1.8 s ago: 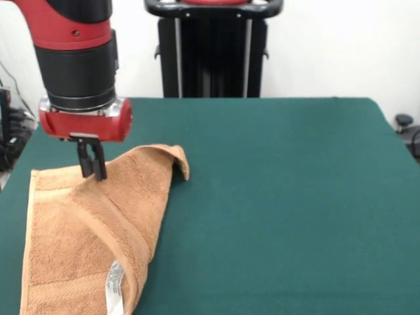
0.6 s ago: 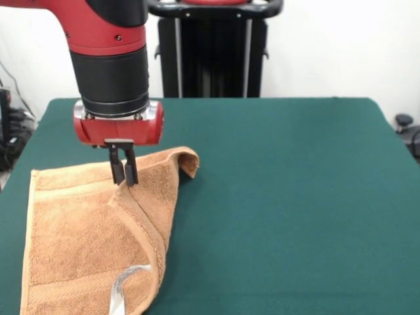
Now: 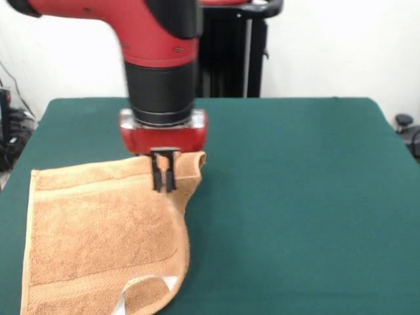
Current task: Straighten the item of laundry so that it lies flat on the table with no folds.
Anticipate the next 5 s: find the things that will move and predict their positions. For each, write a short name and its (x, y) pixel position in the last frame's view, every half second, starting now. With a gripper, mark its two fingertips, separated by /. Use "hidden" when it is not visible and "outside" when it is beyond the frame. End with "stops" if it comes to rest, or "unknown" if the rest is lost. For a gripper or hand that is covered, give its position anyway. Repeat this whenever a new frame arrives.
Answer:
orange towel: (110, 234) (125, 235) (127, 235) (123, 235) (109, 233) (82, 216) (70, 206) (74, 210) (77, 213) (83, 219) (96, 229)
gripper: (173, 193)/(173, 193) (227, 213)/(227, 213) (234, 221)/(234, 221) (214, 220)/(214, 220) (168, 205)/(168, 205) (49, 171)/(49, 171) (19, 154)/(19, 154) (34, 162)/(34, 162) (40, 165)/(40, 165) (54, 168)/(54, 168) (123, 181)/(123, 181)

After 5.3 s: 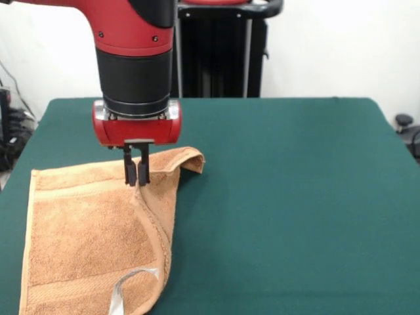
orange towel: (102, 231) (100, 231) (99, 230) (102, 232) (108, 235) (115, 236) (121, 236) (125, 235) stops
gripper: (142, 185)/(142, 185) (135, 184)/(135, 184) (126, 184)/(126, 184) (133, 193)/(133, 193) (151, 216)/(151, 216) (174, 237)/(174, 237) (206, 253)/(206, 253) (224, 260)/(224, 260) (228, 257)/(228, 257) (223, 256)/(223, 256) (226, 254)/(226, 254)

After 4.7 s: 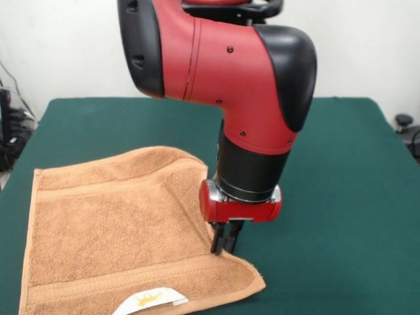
gripper: (226, 255)/(226, 255) (226, 255)/(226, 255) (228, 251)/(228, 251) (224, 241)/(224, 241) (221, 238)/(221, 238) (223, 237)/(223, 237) (223, 237)/(223, 237) (224, 237)/(224, 237) (227, 238)/(221, 237) (240, 240)/(211, 236) (241, 240)/(211, 235)

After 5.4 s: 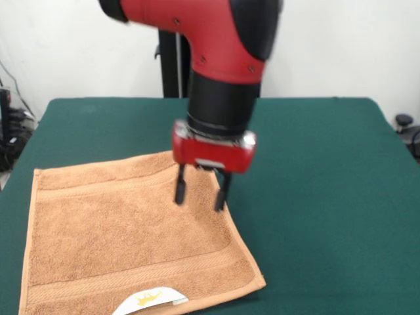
gripper: (215, 210)/(186, 205) (174, 159)/(146, 152) (172, 145)/(143, 138) (177, 145)/(149, 139) (180, 146)/(153, 139) (185, 147)/(158, 141) (198, 148)/(170, 142) (212, 149)/(184, 143) (213, 149)/(185, 144) (214, 157)/(187, 153) (215, 162)/(189, 157)

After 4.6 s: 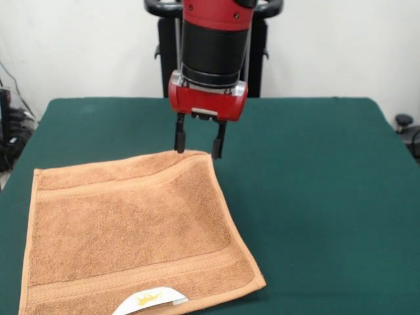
gripper: (214, 159)/(188, 154) (215, 162)/(189, 157) (215, 163)/(189, 158) (215, 166)/(189, 161) (215, 168)/(189, 163) (214, 170)/(188, 165) (223, 171)/(197, 166) (240, 177)/(214, 173) (238, 178)/(212, 174) (226, 175)/(199, 171) (214, 172)/(187, 167)

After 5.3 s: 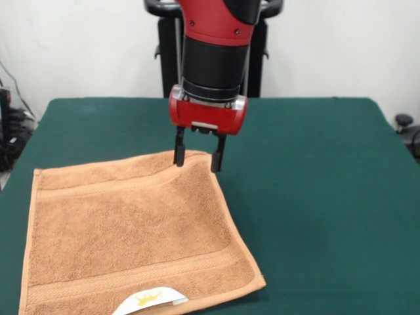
gripper: (213, 172)/(187, 168) (211, 177)/(184, 172) (210, 184)/(183, 179) (218, 186)/(193, 181) (229, 182)/(203, 178) (222, 169)/(195, 164) (213, 162)/(188, 157) (217, 158)/(192, 153) (214, 158)/(189, 154) (203, 166)/(180, 161) (206, 168)/(183, 164)

